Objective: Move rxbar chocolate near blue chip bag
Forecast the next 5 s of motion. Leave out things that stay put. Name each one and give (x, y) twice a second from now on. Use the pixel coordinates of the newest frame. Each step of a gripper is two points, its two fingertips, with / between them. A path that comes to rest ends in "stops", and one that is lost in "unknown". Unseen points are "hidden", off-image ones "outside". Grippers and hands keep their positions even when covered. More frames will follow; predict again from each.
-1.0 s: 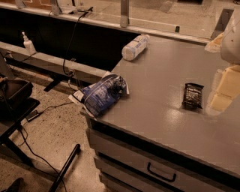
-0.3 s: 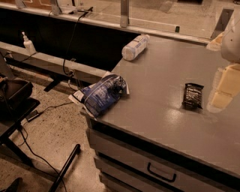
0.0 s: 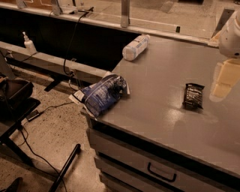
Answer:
black RXBAR chocolate bar: (193, 96) (193, 96) (193, 96) (193, 96) (193, 96) (193, 96) (193, 96) (192, 96) (191, 95) (185, 90) (176, 84)
robot gripper with yellow fingers: (209, 44)/(215, 100) (203, 54)/(214, 99) (201, 66)/(213, 107) (195, 71)/(206, 113) (192, 74)/(203, 116) (188, 78)/(198, 115) (186, 81)/(196, 115) (186, 84)/(194, 110) (186, 87)/(194, 107) (179, 80)/(187, 102) (168, 72)/(179, 95)

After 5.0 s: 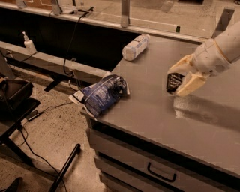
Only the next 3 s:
black RXBAR chocolate bar: (176, 84) (160, 83) (152, 84) (148, 85) (146, 88) (146, 91) (145, 93)
robot gripper with yellow fingers: (168, 72)/(179, 95) (153, 72)/(163, 95) (145, 72)/(155, 96) (141, 74)/(150, 97) (142, 67)/(155, 97) (147, 56)/(164, 96) (151, 45)/(173, 95)

